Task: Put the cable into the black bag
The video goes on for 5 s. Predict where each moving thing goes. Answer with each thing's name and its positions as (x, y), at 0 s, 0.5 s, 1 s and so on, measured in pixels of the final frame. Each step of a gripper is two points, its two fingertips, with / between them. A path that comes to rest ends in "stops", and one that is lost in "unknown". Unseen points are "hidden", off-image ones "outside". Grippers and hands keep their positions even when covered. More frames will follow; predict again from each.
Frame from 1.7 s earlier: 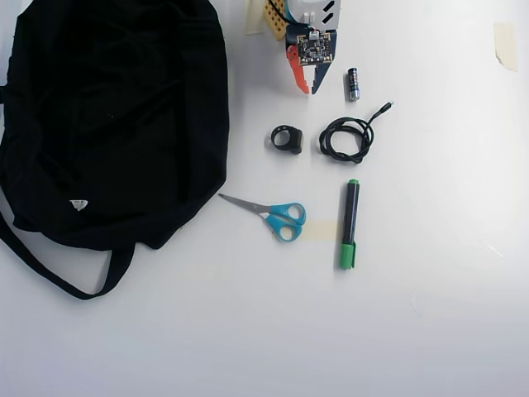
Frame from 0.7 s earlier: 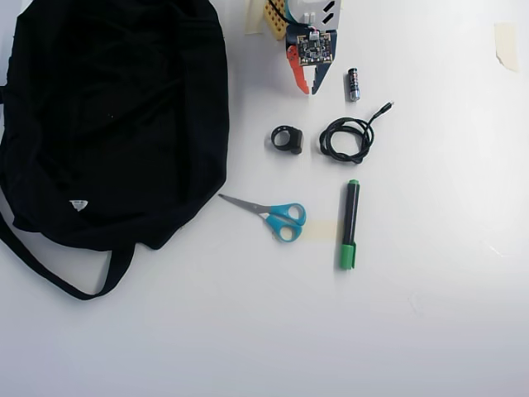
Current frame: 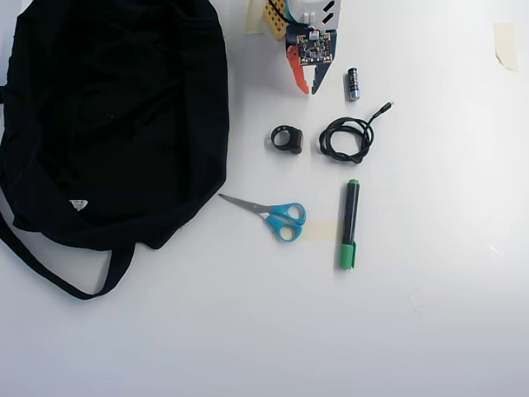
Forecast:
gripper: (313, 93)/(313, 93) (313, 93)/(313, 93) (326, 115)/(326, 115) (349, 149)/(349, 149) (368, 212)/(368, 212) (348, 231)/(348, 231) (349, 231)/(349, 231) (369, 223)/(369, 223) (367, 156)/(367, 156) (352, 117)/(352, 117) (357, 113)/(356, 113)

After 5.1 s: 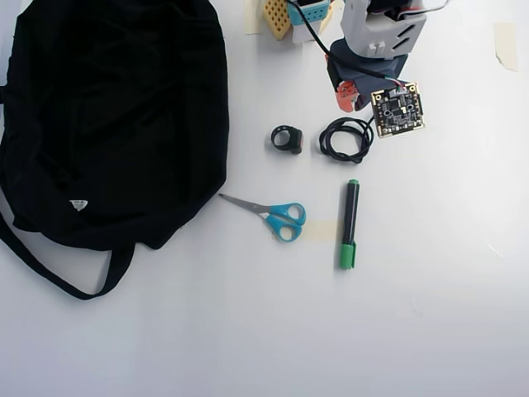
coiled black cable: (350, 138) (350, 138) (350, 138) (350, 138) (350, 138) (356, 137) (368, 139) (375, 147) (378, 144) (339, 136) (295, 116)
gripper: (356, 113)/(356, 113) (354, 108)/(354, 109) (349, 129)/(348, 130) (352, 141)/(336, 162) (349, 152)/(336, 173) (352, 152)/(344, 165) (353, 151)/(353, 152) (365, 165)/(365, 165) (368, 151)/(368, 152) (319, 140)/(319, 140) (270, 108)/(270, 108)

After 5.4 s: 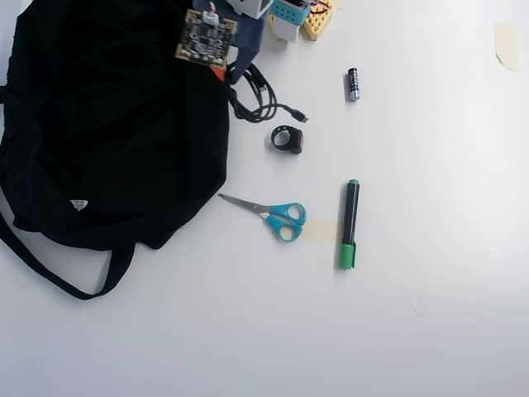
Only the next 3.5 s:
coiled black cable: (256, 96) (129, 101) (118, 93) stops
gripper: (231, 90)/(230, 90) (122, 86)/(122, 86) (133, 75)/(130, 73) (309, 86)/(309, 86) (315, 90)/(315, 90) stops

